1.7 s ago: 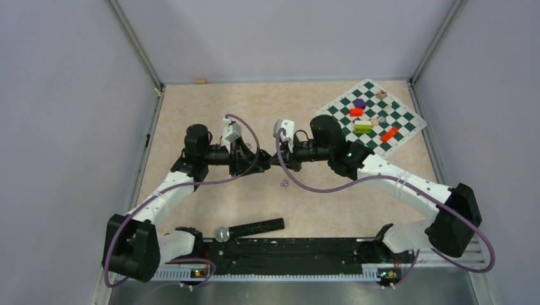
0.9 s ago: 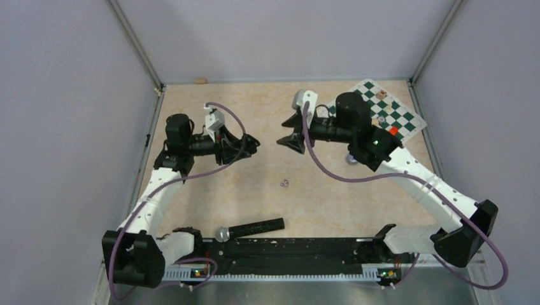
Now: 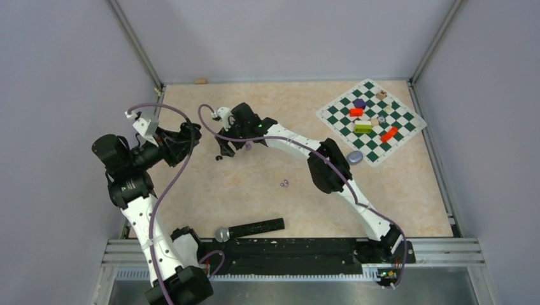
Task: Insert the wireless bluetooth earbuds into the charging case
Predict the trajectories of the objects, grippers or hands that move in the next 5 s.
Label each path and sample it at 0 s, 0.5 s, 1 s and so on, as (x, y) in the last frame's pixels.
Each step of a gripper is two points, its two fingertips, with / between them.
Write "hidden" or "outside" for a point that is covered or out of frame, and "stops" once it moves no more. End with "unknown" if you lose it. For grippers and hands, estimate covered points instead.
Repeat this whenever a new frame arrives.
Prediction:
black charging case: (192, 131) (192, 133) (193, 134) (196, 135) (217, 141) (249, 150) (266, 158) (270, 165) (273, 169) stops
robot's left gripper: (193, 135)/(197, 139) (193, 137)/(198, 141) (193, 138)/(198, 141) (194, 139)/(199, 143) (225, 134)/(228, 138) (257, 143)/(258, 147) (264, 159)/(264, 164) (267, 174)/(267, 178) (272, 170)/(273, 174) (274, 173)/(274, 177) (275, 176)/(274, 180)
robot's right gripper: (222, 154)/(230, 142) (213, 158)/(221, 147) (214, 161)/(218, 154) (222, 161)/(223, 160) (269, 135)/(270, 134) (310, 152)/(311, 151) (313, 154)/(319, 151) (301, 153)/(312, 141) (285, 176)/(290, 154) (274, 170)/(285, 150) (294, 141)/(312, 120)

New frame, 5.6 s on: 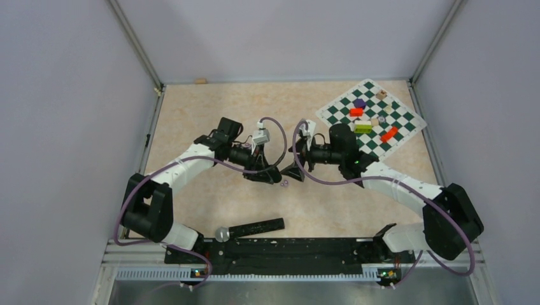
robot's right gripper: (280, 171)/(288, 150) (276, 173)/(283, 152) (277, 170)/(286, 150) (283, 166)/(292, 147) (287, 162)/(295, 142) (309, 135)/(317, 130) (327, 153)/(335, 151) (322, 158)/(330, 153) (323, 158)/(328, 155) (328, 151)/(332, 148) (326, 148)/(330, 146)

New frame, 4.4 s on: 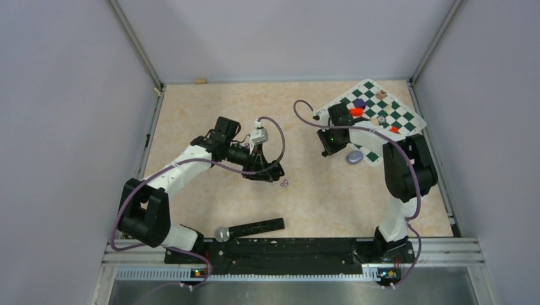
robot's right gripper: (327, 153)/(331, 151) (327, 147)/(331, 144) (331, 151)/(333, 150) (328, 157)/(331, 156) (326, 157)/(329, 156) (322, 156)/(325, 156) (319, 154)/(321, 154) (317, 152)/(319, 153) (317, 153)/(319, 154) (313, 147)/(315, 147) (307, 152)/(310, 153)

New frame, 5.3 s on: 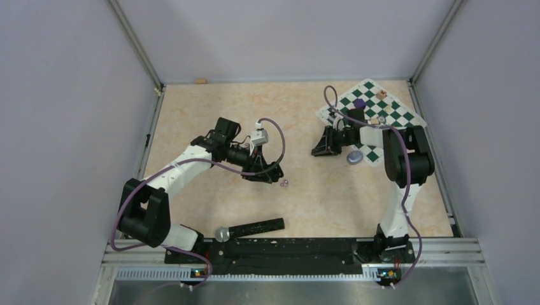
robot's right gripper: (312, 153)/(314, 155) (319, 154)/(320, 155) (326, 142)/(328, 143) (329, 138)/(332, 138) (329, 146)/(330, 146) (326, 148)/(326, 148) (324, 150)/(324, 150) (322, 146)/(323, 146) (322, 141)/(323, 140) (324, 146)/(325, 146) (322, 147)/(324, 147)

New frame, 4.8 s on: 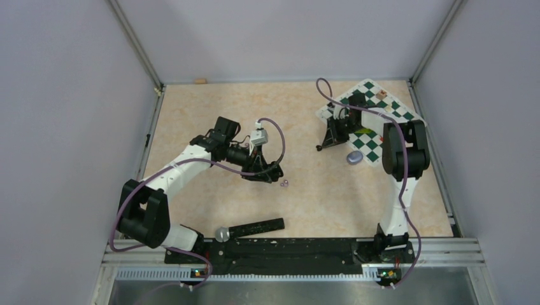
black earbud: (319, 147) (317, 148) (316, 150) (316, 151) (324, 137) (303, 150) (287, 165) hidden (287, 170) (299, 163) (306, 168)
robot's right gripper: (322, 147)/(324, 147) (321, 148)/(323, 148) (319, 150)/(320, 151) (318, 152)/(319, 153) (326, 137)/(327, 137) (307, 145)/(307, 143) (288, 167)/(288, 165) (280, 168)/(280, 167) (288, 168)/(288, 167) (297, 162)/(298, 161) (309, 173)/(310, 173)

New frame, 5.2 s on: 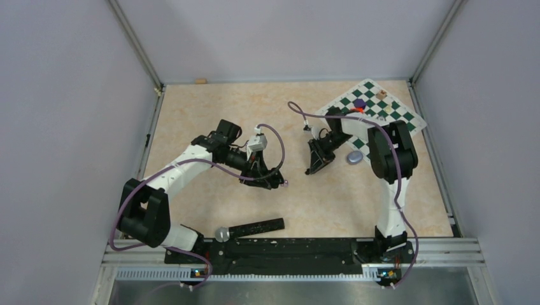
black earbud: (307, 172) (308, 168) (310, 169) (310, 169) (310, 169) (310, 169) (310, 169) (310, 169) (308, 169) (306, 160) (305, 148)
robot's right gripper: (310, 173)/(312, 172) (312, 166)/(314, 166) (311, 167)/(312, 167) (311, 167)/(313, 166) (316, 164)/(318, 164) (316, 167)/(318, 167) (313, 168)/(315, 168) (312, 169)/(314, 169) (310, 170)/(311, 170) (308, 159)/(308, 159) (307, 145)/(307, 145)

